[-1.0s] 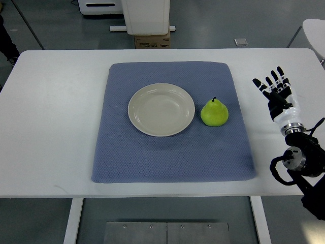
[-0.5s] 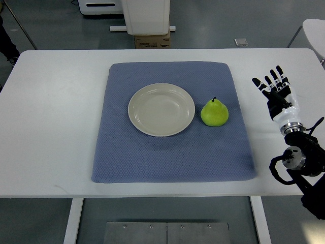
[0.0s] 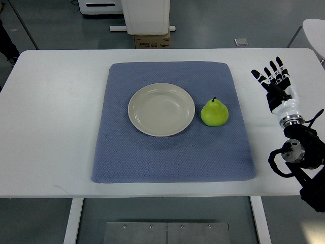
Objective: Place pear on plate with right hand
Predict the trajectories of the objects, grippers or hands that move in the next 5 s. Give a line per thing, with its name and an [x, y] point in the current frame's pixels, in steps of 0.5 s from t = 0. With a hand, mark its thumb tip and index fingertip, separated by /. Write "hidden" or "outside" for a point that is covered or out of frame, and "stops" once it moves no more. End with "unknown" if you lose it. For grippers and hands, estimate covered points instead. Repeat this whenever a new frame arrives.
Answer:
five-fingered robot hand: [252, 71]/[277, 58] [252, 71]/[277, 58] [248, 74]/[272, 60] [237, 85]/[260, 64] [225, 97]/[247, 68] [237, 94]/[258, 65] [240, 109]/[258, 79] [229, 115]/[247, 81] [213, 117]/[231, 80] [204, 123]/[220, 85] [203, 123]/[214, 92]

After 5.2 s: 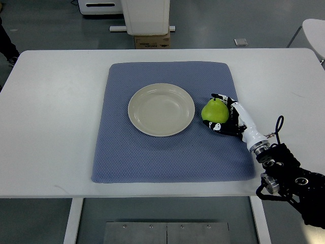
green pear: [215, 112] [213, 96] [200, 75] [178, 78] [168, 95] [168, 105] [169, 110] [172, 113] [176, 111] [178, 110] [180, 109]
five-fingered robot hand: [204, 121]/[212, 95] [202, 105]/[209, 84] [188, 85]/[195, 62] [166, 89]/[172, 65] [157, 106]/[162, 82] [157, 117]/[161, 92] [157, 122]/[164, 88] [157, 122]/[167, 78] [173, 112]/[184, 67] [197, 100]/[215, 61] [221, 88]/[247, 56]

